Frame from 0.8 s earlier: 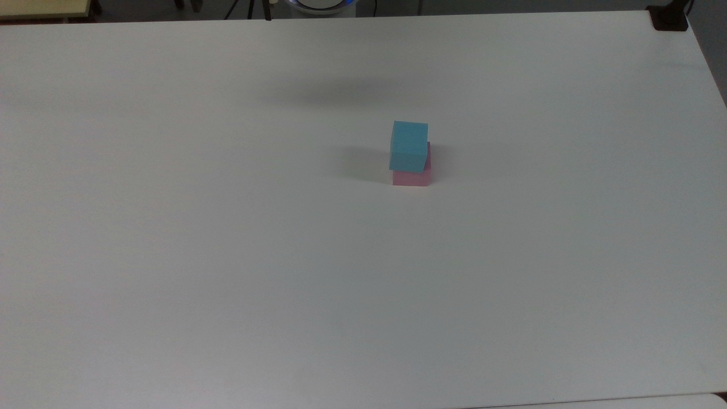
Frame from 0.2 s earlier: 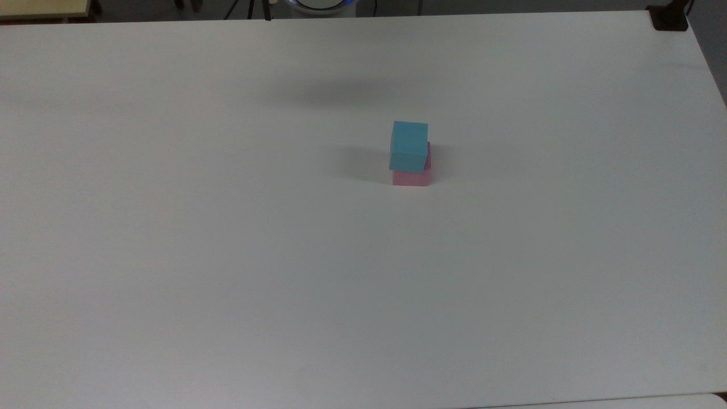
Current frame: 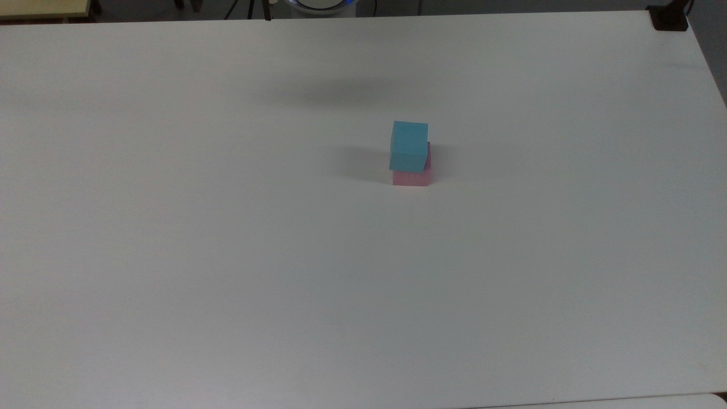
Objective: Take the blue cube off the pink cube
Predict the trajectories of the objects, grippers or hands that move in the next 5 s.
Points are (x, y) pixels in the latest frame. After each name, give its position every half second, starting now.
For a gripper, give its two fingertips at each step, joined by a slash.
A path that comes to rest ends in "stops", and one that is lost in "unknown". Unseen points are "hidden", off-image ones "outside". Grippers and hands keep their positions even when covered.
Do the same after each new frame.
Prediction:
blue cube: (409, 147) (409, 147) (409, 147) (409, 147) (409, 147) (409, 147) (412, 147) (376, 151) (309, 161) (283, 176) (287, 183)
black two-finger gripper: (198, 11)/(268, 19) (202, 16)/(274, 19) (295, 61)/(362, 55) (350, 107)/(412, 106) (375, 131)/(433, 134) (383, 140)/(434, 144) (392, 142)/(433, 145) (359, 147)/(395, 148) (291, 160)/(327, 157) (263, 175)/(300, 171) (260, 182)/(307, 176)

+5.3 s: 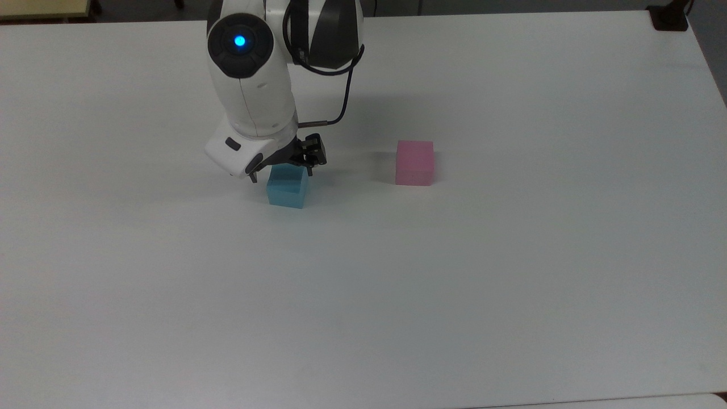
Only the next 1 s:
black two-finger gripper: (254, 182)/(310, 175) (250, 106)/(314, 105) (246, 29)/(315, 31)

